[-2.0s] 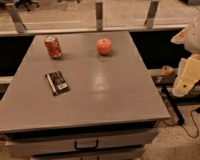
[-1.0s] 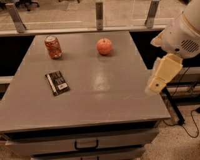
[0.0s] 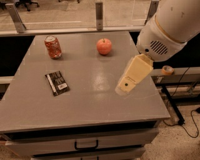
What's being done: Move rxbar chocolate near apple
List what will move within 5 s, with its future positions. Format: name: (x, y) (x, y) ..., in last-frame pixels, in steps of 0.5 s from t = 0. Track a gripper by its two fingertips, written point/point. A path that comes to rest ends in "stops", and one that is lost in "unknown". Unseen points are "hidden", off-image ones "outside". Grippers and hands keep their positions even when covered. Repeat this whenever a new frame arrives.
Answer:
white robot gripper with yellow fingers: (118, 92)/(138, 45) (109, 104)/(134, 56) (93, 116)/(124, 67) (62, 113)/(102, 67) (49, 110)/(95, 66) (45, 110)/(94, 69) (39, 113)/(91, 74) (42, 106)/(92, 74) (45, 100)/(93, 74) (48, 95)/(93, 71) (46, 91)/(89, 66)

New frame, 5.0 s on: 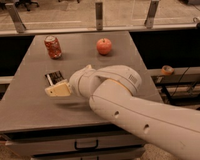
black rxbar chocolate bar: (57, 83) (57, 83) (57, 83) (57, 84) (56, 87) (56, 88) (57, 88) (79, 73) (91, 67) (98, 66) (105, 65)
white robot gripper with yellow fingers: (46, 91)/(89, 66) (39, 88)/(80, 64) (34, 88)/(74, 66) (33, 87)/(71, 69) (35, 85)/(66, 72) (37, 84)/(63, 75) (38, 83)/(61, 76) (62, 68)/(83, 61) (75, 62)/(96, 55) (83, 60)/(103, 54) (91, 58)/(111, 52)

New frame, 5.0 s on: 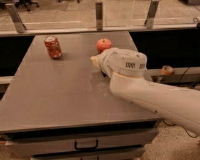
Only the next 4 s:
black rxbar chocolate bar: (105, 65) (111, 62) (115, 63) (117, 64) stops
white robot gripper with yellow fingers: (91, 58)/(111, 52) (98, 55)/(117, 50) (103, 54)/(121, 50) (103, 56)/(126, 49) (96, 60)/(135, 43) (111, 49)/(159, 27) (117, 45)/(170, 21) (124, 40)/(177, 19) (144, 32)/(199, 12)

